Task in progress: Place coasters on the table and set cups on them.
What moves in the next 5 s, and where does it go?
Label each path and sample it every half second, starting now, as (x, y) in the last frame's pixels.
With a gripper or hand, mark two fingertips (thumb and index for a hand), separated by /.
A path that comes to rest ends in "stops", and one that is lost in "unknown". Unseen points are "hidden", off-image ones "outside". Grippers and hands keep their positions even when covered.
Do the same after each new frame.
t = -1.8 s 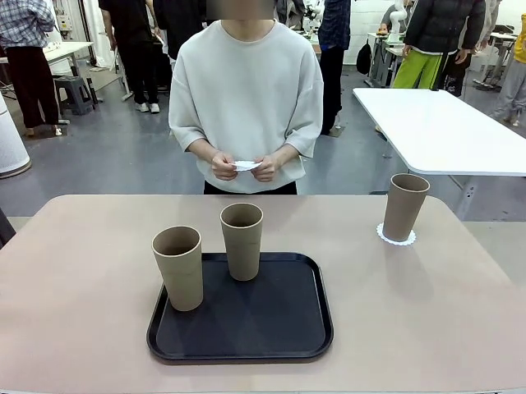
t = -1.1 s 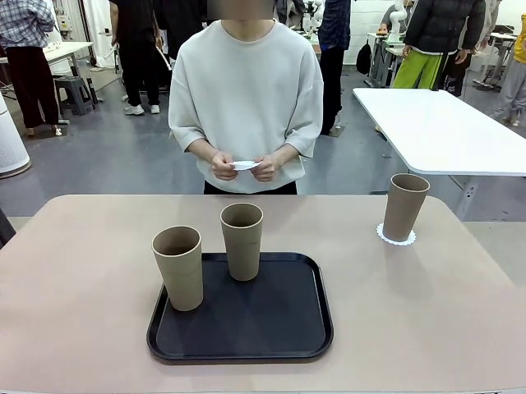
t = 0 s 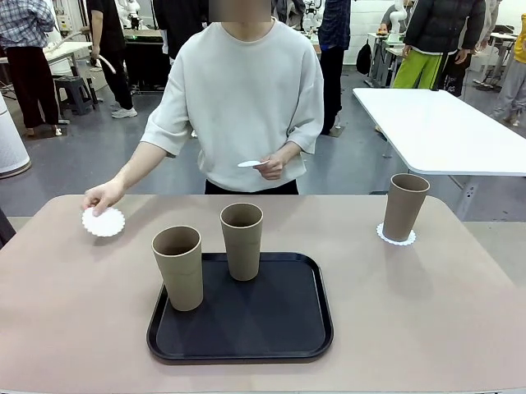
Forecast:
white paper coaster: (104, 221) (93, 235) stops
white paper coaster: (252, 163) (254, 163) (245, 164) (232, 165) (225, 165) (225, 166) (237, 166) (242, 167) stops
hand on the left: (95, 213)/(85, 209) (85, 228)/(76, 223) (170, 188)/(172, 194) (220, 163)/(224, 170) (218, 162)/(220, 168) (219, 163)/(221, 169) (228, 163)/(231, 169) (235, 165)/(238, 171) stops
hand on the right: (261, 161)/(254, 167) (263, 160)/(255, 167) (254, 161)/(247, 167) (241, 162)/(235, 168) (233, 163)/(228, 169) (233, 163)/(228, 169) (243, 164)/(238, 170) (248, 165)/(244, 171) (252, 165)/(247, 171) stops
robot's left gripper: outside outside outside (35, 192)/(19, 195) (71, 233)/(61, 210) (76, 242)/(69, 217) (89, 242)/(89, 215) (104, 247)/(125, 222) (97, 242)/(117, 218) (101, 242)/(117, 216) (106, 242)/(121, 213)

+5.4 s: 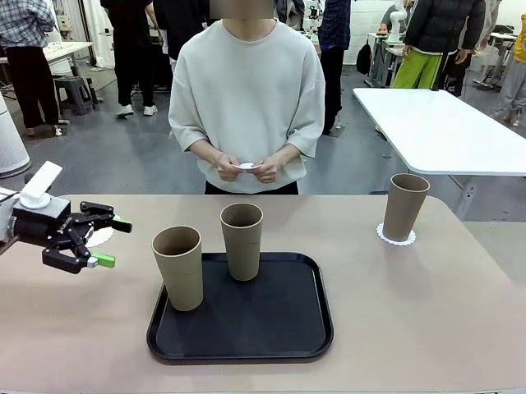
robot's left gripper: (116, 262)/(132, 229) (118, 275)/(136, 243) (134, 278)/(150, 248) (149, 280)/(165, 250) (157, 284)/(174, 255) (161, 285)/(179, 255) (166, 287)/(185, 258) (172, 289)/(192, 259) (177, 292)/(198, 262) (181, 295)/(202, 265) (198, 288)/(207, 275)

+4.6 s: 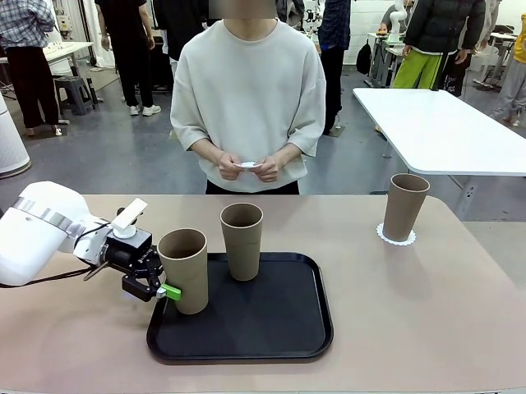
brown paper cup: (186, 270) (187, 270) (164, 236) (142, 201) (120, 167) (121, 165) (95, 161) (62, 155) (63, 161) (63, 166) (62, 176)
robot's left gripper: (182, 296)/(203, 266) (201, 285)/(206, 278) (189, 293)/(207, 266) (154, 239)/(172, 213) (130, 191)/(146, 168) (131, 191)/(147, 169) (106, 176)/(119, 159) (73, 171)/(83, 156) (69, 172)/(79, 157) (70, 176)/(81, 161) (71, 194)/(85, 178)

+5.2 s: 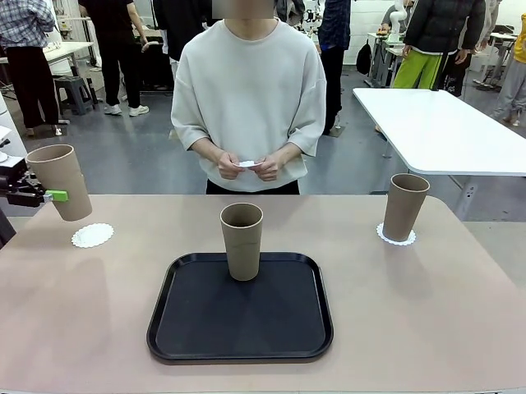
brown paper cup: (62, 181) (71, 191) (78, 199) (79, 204) (80, 206) stops
robot's left gripper: (70, 197)/(84, 180) (79, 206)/(93, 191) (85, 214)/(98, 198) (85, 219)/(98, 203) (87, 221)/(100, 205) (90, 223)/(102, 206) (88, 224)/(101, 206) (85, 226)/(100, 207) (84, 227)/(99, 208) (79, 230)/(95, 211) (67, 231)/(84, 212)

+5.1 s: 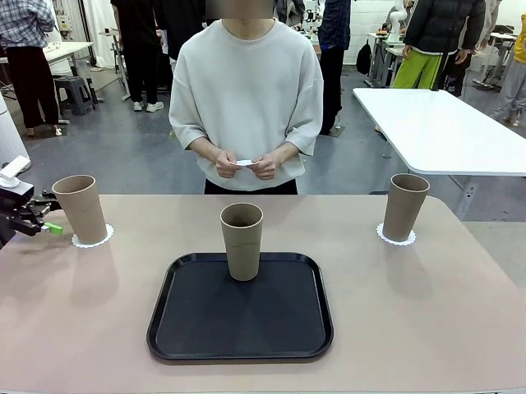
robot's left gripper: (63, 231)/(81, 211) (11, 204)/(33, 179) outside/(27, 166) outside/(0, 167) outside/(12, 179) outside/(6, 180) (13, 220)/(15, 196) (39, 239)/(15, 223) (30, 234)/(17, 239) outside outside

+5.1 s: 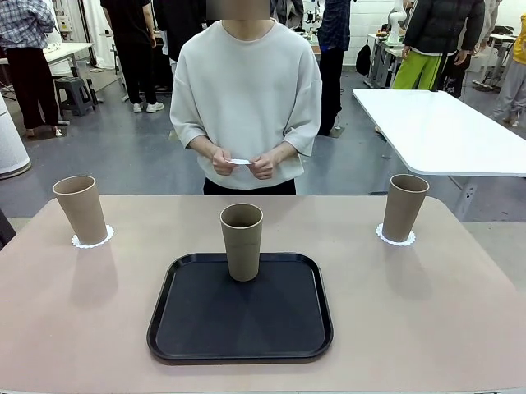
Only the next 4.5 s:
white paper coaster: (240, 162) (241, 168) (243, 193) hidden hidden hidden hidden hidden hidden hidden
hand on the left: (230, 158)/(237, 166) (231, 159)/(237, 167) (233, 166)/(238, 174) (228, 170)/(230, 177) (219, 188)/(214, 194) (201, 196)/(195, 205) (196, 198)/(191, 206) outside outside outside
hand on the right: (250, 160)/(247, 166) (251, 167)/(247, 174) (255, 198)/(256, 204) (259, 218)/(264, 224) (269, 202)/(274, 208) (291, 197)/(295, 205) outside outside outside outside
robot's right gripper: outside outside outside outside outside outside outside outside (493, 140)/(496, 122) (410, 154)/(400, 165)

